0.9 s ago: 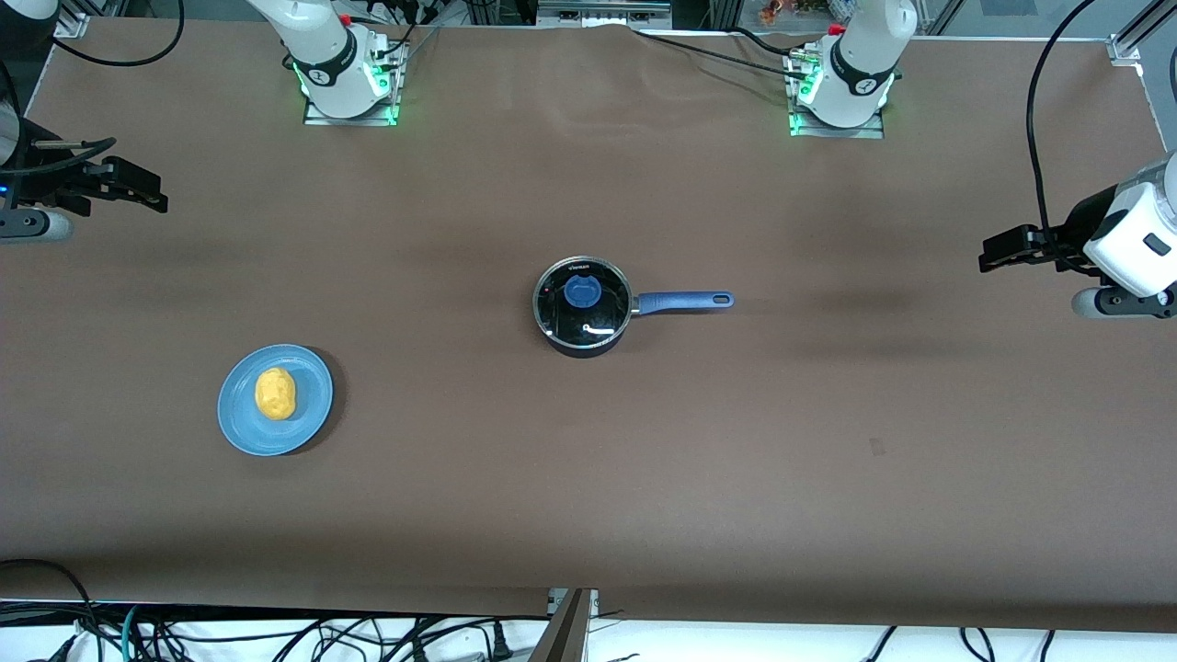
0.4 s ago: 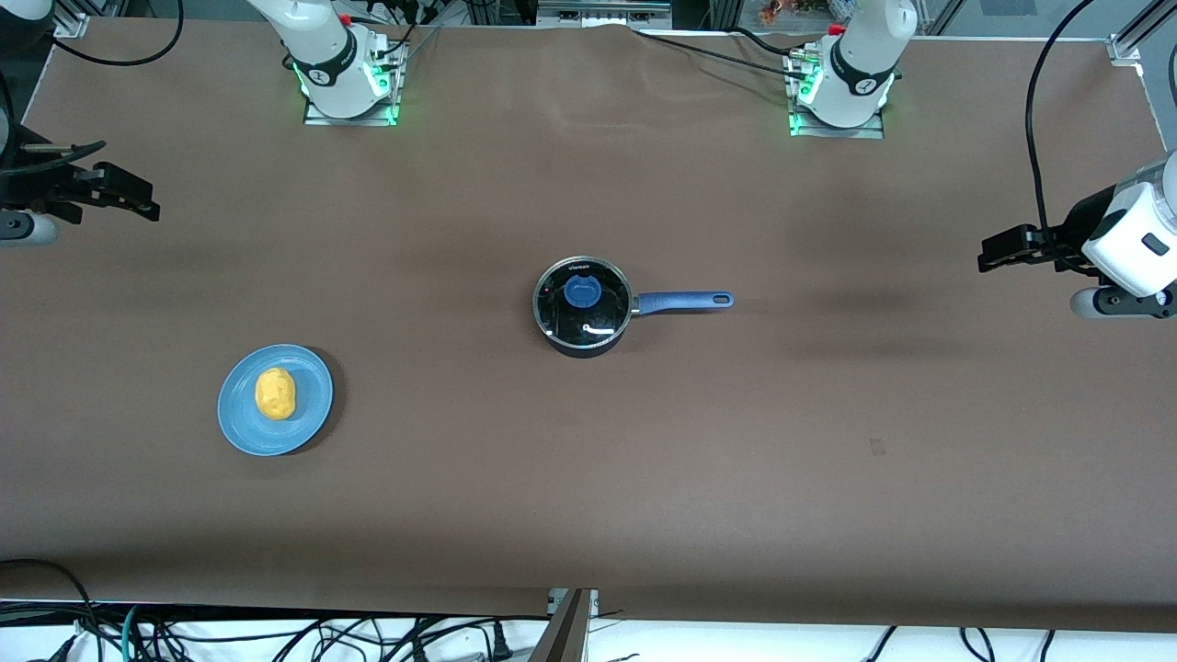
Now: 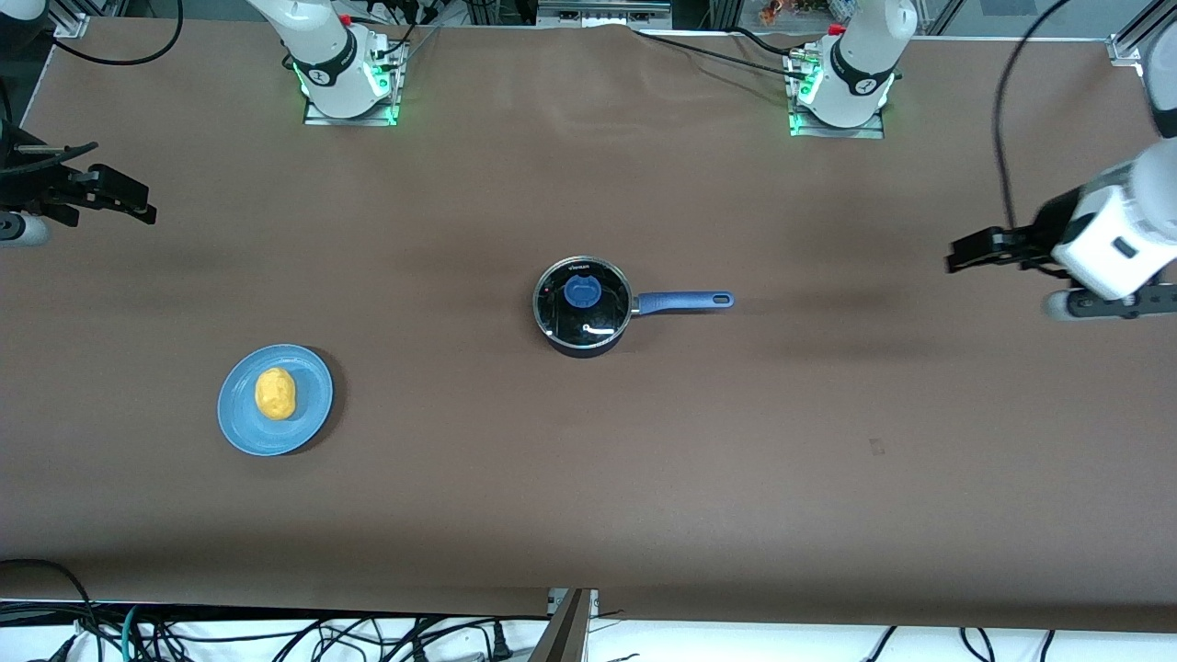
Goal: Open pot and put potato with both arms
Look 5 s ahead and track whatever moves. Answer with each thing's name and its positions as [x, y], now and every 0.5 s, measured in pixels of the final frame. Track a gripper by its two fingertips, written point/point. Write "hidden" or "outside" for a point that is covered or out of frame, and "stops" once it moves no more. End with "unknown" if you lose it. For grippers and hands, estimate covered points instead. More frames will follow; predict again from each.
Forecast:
glass lid with blue knob: [583, 302] [583, 302] [583, 302] [583, 302] [583, 302] [583, 302] [583, 302] [584, 307] [668, 351] [836, 391] [907, 392]
robot's left gripper: [948, 265]/[1014, 262] [724, 301]/[782, 285] [602, 306]/[653, 286] [567, 300]/[615, 283] [562, 297]/[610, 281] [558, 300]/[606, 283] [557, 295]/[600, 280] [563, 299]/[595, 287] [631, 336]/[667, 326] [832, 387]/[872, 389] [905, 383]/[940, 390]
robot's right gripper: [80, 219]/[150, 217] [78, 219]/[148, 217] [78, 219]/[148, 217] [79, 217]/[149, 215] [82, 212]/[152, 210] [87, 206]/[155, 203] [89, 205]/[157, 203] [101, 210]/[168, 206] [146, 247]/[209, 240] [210, 372]/[266, 364] [238, 405]/[289, 395]

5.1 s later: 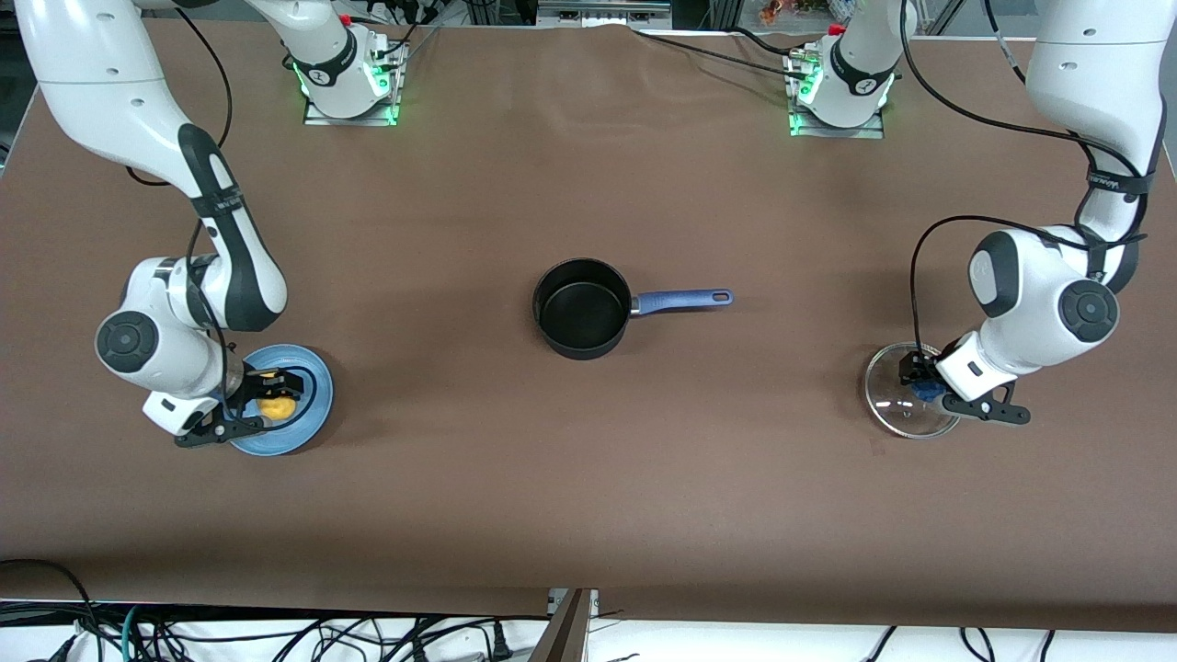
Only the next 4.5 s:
yellow potato: [276, 393] [276, 385] [336, 362] [465, 333] [583, 307] stops
robot's left gripper: [904, 381]/[938, 388] [909, 380]/[949, 385] [966, 340]/[1024, 343] [996, 278]/[1064, 273] [978, 272]/[1047, 268] stops
robot's right gripper: [244, 404]/[294, 395] [257, 401]/[290, 394] [303, 355]/[340, 354] [477, 319]/[511, 328] [568, 302]/[600, 309] [565, 307]/[595, 313] [548, 303]/[599, 313] [348, 287]/[414, 293] [182, 293]/[250, 290] [139, 255]/[208, 250]

